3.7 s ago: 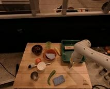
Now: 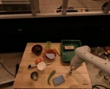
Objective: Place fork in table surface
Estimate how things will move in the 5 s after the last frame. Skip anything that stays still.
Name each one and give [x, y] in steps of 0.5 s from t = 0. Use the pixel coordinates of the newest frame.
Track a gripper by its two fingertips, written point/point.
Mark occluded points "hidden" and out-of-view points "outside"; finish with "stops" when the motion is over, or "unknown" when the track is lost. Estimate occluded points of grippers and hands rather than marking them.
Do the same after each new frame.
metal fork: [72, 70] [72, 70] [72, 71] [72, 71] [71, 73] stops
robot's right gripper: [72, 70]/[71, 70] [72, 71]/[72, 71] [74, 72]/[70, 70] [78, 74]/[67, 69] [79, 75]/[67, 69] stops

